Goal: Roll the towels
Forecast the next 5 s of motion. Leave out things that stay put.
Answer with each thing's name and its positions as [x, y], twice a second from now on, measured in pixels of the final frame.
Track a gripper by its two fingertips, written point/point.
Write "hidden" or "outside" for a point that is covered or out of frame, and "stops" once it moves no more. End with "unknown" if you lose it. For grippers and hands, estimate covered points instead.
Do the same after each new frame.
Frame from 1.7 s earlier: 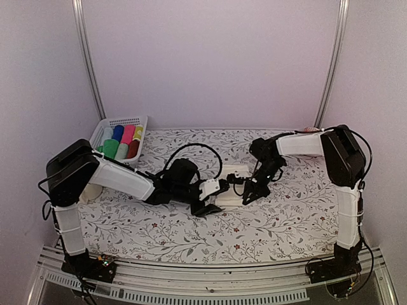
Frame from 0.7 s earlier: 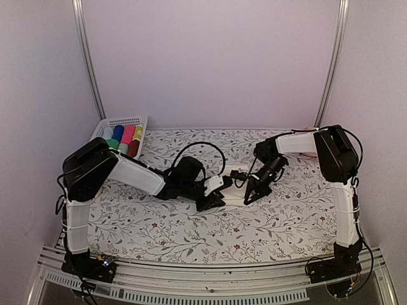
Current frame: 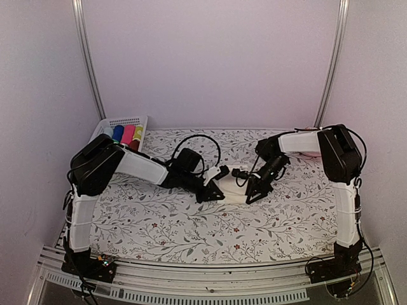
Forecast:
robot's left gripper: [222, 197]/[223, 197] [224, 196]/[224, 196] [224, 195]/[224, 196] [224, 195]/[224, 196] [221, 192]/[224, 198] [216, 186]/[220, 194] [214, 190]/[218, 199] [214, 194]/[217, 207] [224, 199]/[225, 211] [225, 200]/[226, 212] [227, 202]/[228, 208]
robot's right gripper: [248, 203]/[247, 199] [251, 193]/[249, 185] [247, 201]/[244, 194] [246, 202]/[244, 196] [246, 201]/[245, 195] [246, 200]/[244, 193] [244, 196]/[244, 194] [245, 202]/[244, 201] [246, 205]/[246, 204] stops

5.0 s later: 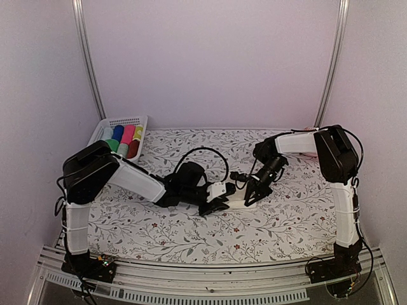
robot's left gripper: [228, 202]/[228, 208] [228, 203]/[228, 203] [228, 197]/[228, 198] [227, 196]/[227, 196] [227, 196]/[228, 196] [219, 191]/[224, 199] [214, 181]/[220, 194] [224, 189]/[228, 212] [227, 198]/[228, 215] [228, 203]/[228, 210] [231, 204]/[231, 207]
robot's right gripper: [247, 205]/[246, 204] [248, 205]/[246, 201] [251, 196]/[248, 188] [251, 201]/[247, 193] [250, 203]/[247, 195] [249, 199]/[247, 192] [248, 196]/[248, 194] [248, 203]/[247, 201] [249, 206]/[248, 204] [249, 206]/[248, 204] [254, 206]/[250, 197]

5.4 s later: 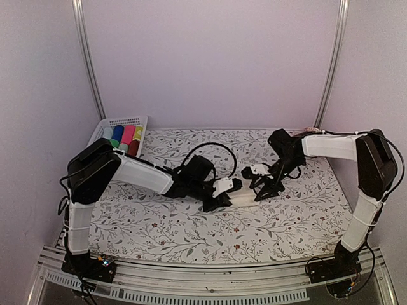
cream towel: [240, 193] [238, 191] [237, 191] [237, 191] [238, 191] [238, 197] [238, 200] [238, 202] [238, 202] [238, 197] [233, 194]
robot's left gripper: [229, 202]/[230, 204] [227, 198]/[228, 201] [228, 198]/[229, 202] [218, 192]/[223, 206] [218, 185]/[222, 205] [225, 193]/[227, 213] [228, 202]/[229, 221] [228, 208]/[228, 217] [230, 210]/[230, 213] [228, 204]/[229, 207] [223, 201]/[224, 203]
robot's right gripper: [255, 200]/[251, 188] [252, 205]/[247, 193] [249, 204]/[246, 194] [248, 201]/[246, 194] [247, 199]/[246, 195] [248, 207]/[246, 204] [250, 211]/[248, 208] [250, 211]/[248, 208] [252, 213]/[248, 205] [256, 203]/[250, 189] [255, 202]/[249, 188]

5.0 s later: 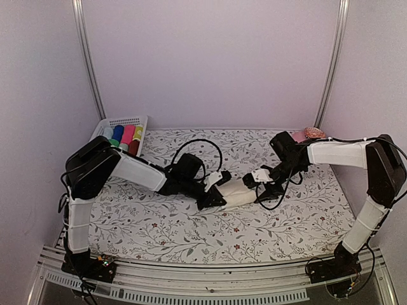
cream towel: [233, 194] [231, 193] [230, 193] [227, 194] [223, 199] [221, 202] [221, 203] [224, 201] [227, 198] stops
robot's left gripper: [224, 201]/[224, 203] [221, 200]/[222, 201] [220, 199]/[221, 201] [206, 194]/[212, 207] [208, 202]/[213, 222] [216, 200]/[219, 216] [217, 204]/[218, 213] [219, 207]/[220, 210] [216, 201]/[217, 203] stops
robot's right gripper: [255, 202]/[249, 188] [251, 203]/[246, 190] [247, 204]/[243, 192] [240, 198]/[239, 193] [237, 203]/[235, 199] [236, 207]/[235, 204] [236, 208]/[235, 204] [242, 210]/[238, 200] [245, 204]/[240, 189] [242, 206]/[237, 190] [239, 207]/[235, 192]

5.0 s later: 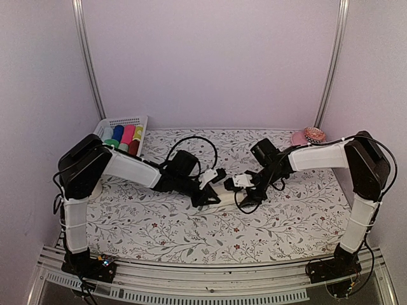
cream towel: [225, 196] [225, 195] [225, 195] [225, 195] [225, 196] [225, 194] [226, 193] [208, 166] [149, 135] [130, 141] [120, 147]
robot's left gripper: [217, 199]/[218, 202] [204, 193]/[211, 208] [199, 180]/[210, 197] [209, 181]/[218, 192] [213, 195]/[219, 201] [217, 196]/[220, 198] [218, 195]/[219, 196] [201, 171]/[202, 172] [146, 140]/[148, 141] [109, 143]/[111, 143] [118, 151]/[119, 151]
robot's right gripper: [239, 207]/[235, 192] [236, 200]/[234, 191] [235, 198]/[234, 192] [236, 197]/[233, 191] [237, 194]/[234, 188] [237, 194]/[233, 188] [239, 194]/[231, 176] [249, 159]/[248, 134] [252, 166]/[255, 142] [251, 171]/[254, 147] [250, 175]/[252, 152]

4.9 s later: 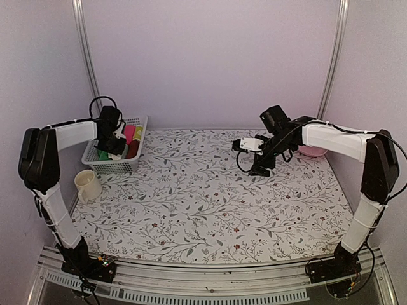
cream towel: [118, 147] [124, 149] [123, 149] [122, 149] [121, 149] [121, 149] [122, 149] [123, 149] [126, 148] stops
robot's left gripper: [116, 150]/[118, 151] [123, 153]/[124, 153] [116, 155]/[126, 154] [105, 151]/[116, 152] [114, 154]/[115, 154] [120, 154]/[120, 154] [114, 154]/[121, 153] [120, 155]/[123, 155] [125, 153]/[126, 152] [129, 149]/[130, 149] [121, 155]/[128, 151]

